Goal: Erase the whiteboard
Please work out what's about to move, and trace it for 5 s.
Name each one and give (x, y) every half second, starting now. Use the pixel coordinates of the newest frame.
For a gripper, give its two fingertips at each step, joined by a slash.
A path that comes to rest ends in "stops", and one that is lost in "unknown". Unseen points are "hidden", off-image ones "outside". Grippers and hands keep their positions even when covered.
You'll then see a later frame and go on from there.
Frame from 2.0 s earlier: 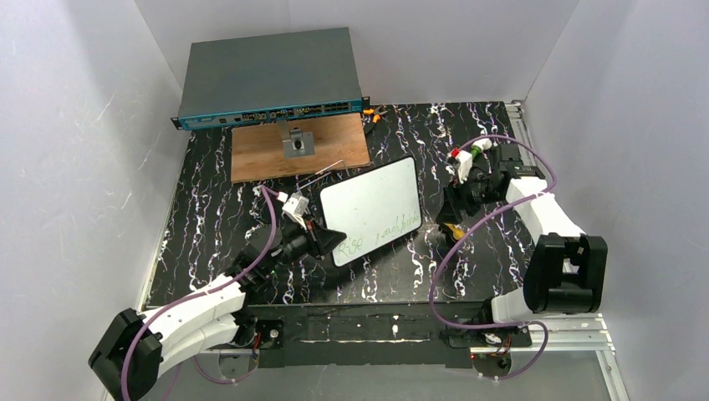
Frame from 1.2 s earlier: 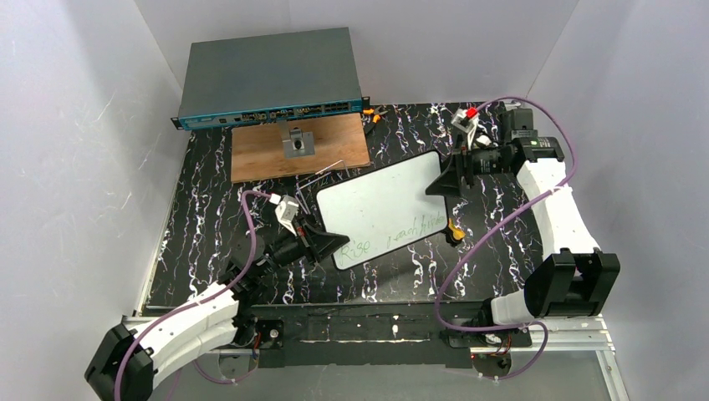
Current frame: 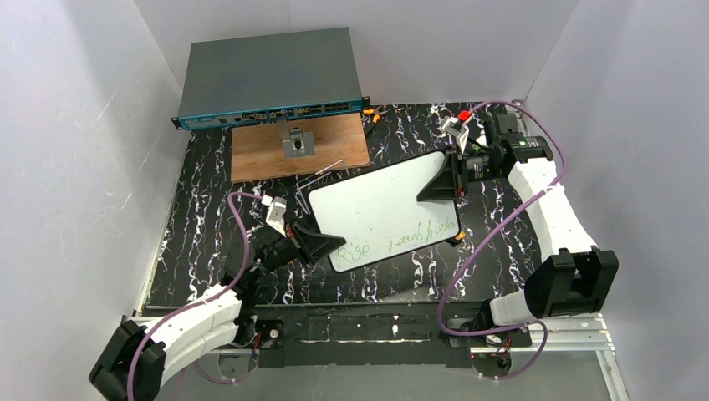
whiteboard with green writing: (384, 212) (396, 206) (407, 200) (419, 194) (454, 175) (468, 169) (474, 167) (475, 167) (473, 168) (464, 171) (457, 177)
yellow and black eraser: (451, 231) (451, 231) (451, 231) (451, 231) (451, 231) (451, 231) (451, 231) (451, 231) (435, 236) (376, 259) (357, 270)
robot's left gripper: (344, 236)/(345, 237) (344, 233)/(344, 234) (340, 232)/(340, 234) (323, 215)/(338, 221) (372, 219)/(398, 215) (417, 230)/(447, 225) (433, 229)/(451, 226) (444, 228)/(448, 227) (418, 237)/(420, 236) (357, 263)/(359, 263) (342, 263)/(356, 267)
robot's right gripper: (416, 195)/(416, 192) (418, 195)/(418, 192) (416, 193)/(416, 193) (445, 186)/(445, 186) (480, 167)/(480, 167) (492, 166)/(492, 166) (498, 164)/(498, 164) (496, 166)/(496, 166) (495, 166)/(495, 166) (483, 169)/(483, 169) (477, 178)/(477, 178)

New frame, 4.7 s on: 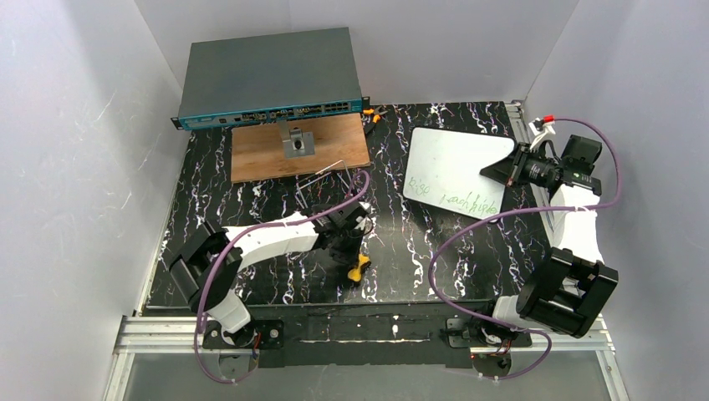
whiteboard with green writing: (459, 173) (456, 178) (453, 183) (449, 186) (446, 189) (443, 192) (427, 203) (412, 214) stops
yellow and black eraser: (358, 268) (357, 270) (355, 272) (353, 271) (351, 269) (349, 267) (353, 248) (358, 229) (356, 222) (356, 220) (368, 241)
robot's left gripper: (356, 264)/(358, 265) (341, 263)/(356, 267) (340, 254)/(364, 261) (346, 264)/(363, 271) (347, 267)/(356, 271) (346, 262)/(349, 263) (358, 245)/(361, 246) (356, 228)/(359, 228) (357, 227)/(360, 227) (365, 234)/(367, 235) (356, 223)/(359, 224)
robot's right gripper: (483, 169)/(483, 169) (477, 178)/(477, 178) (477, 179)/(477, 179) (477, 179)/(477, 179) (477, 179)/(477, 179) (463, 189)/(463, 189) (436, 219)/(436, 219) (436, 212)/(436, 212) stops

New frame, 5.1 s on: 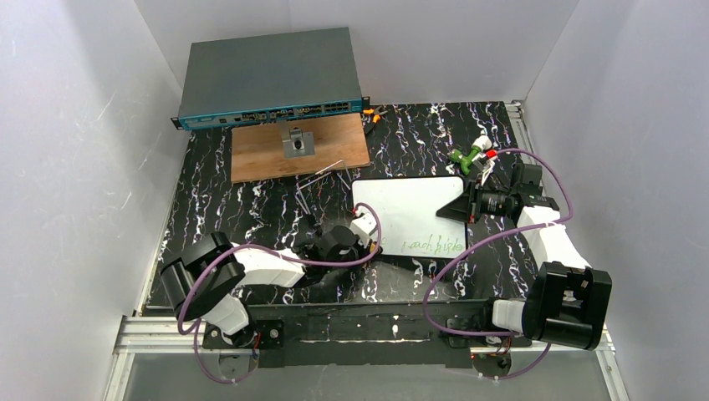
yellow and black eraser: (372, 247) (356, 223) (371, 229) (362, 235) (361, 242) (361, 253) (345, 243) (350, 239) (365, 236) stops
robot's left gripper: (368, 253)/(370, 254) (354, 223)/(356, 224) (373, 234)/(375, 236) (349, 241)/(352, 242) (355, 246)/(357, 248) (366, 255)/(369, 256) (345, 242)/(348, 243) (354, 240)/(357, 240) (370, 239)/(372, 240) (374, 240)/(377, 241) (362, 245)/(364, 246)

